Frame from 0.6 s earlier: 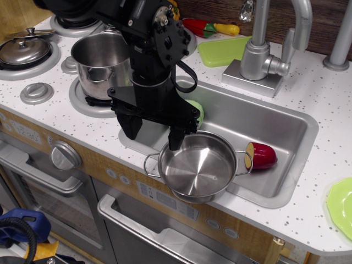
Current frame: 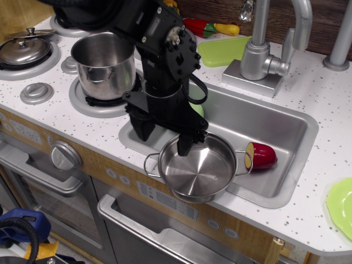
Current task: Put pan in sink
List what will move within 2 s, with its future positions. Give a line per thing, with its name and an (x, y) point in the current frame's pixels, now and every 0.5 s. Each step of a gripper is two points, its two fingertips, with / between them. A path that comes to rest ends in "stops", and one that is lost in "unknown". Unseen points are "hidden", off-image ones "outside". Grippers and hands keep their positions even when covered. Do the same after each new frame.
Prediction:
shallow steel two-handled pan: (197, 167) (197, 167) (194, 164) (203, 147) (213, 129)
black gripper: (144, 140)/(183, 156) (148, 144)/(182, 161) (160, 152)/(173, 160) (171, 137)/(181, 143) (182, 121)/(190, 126)

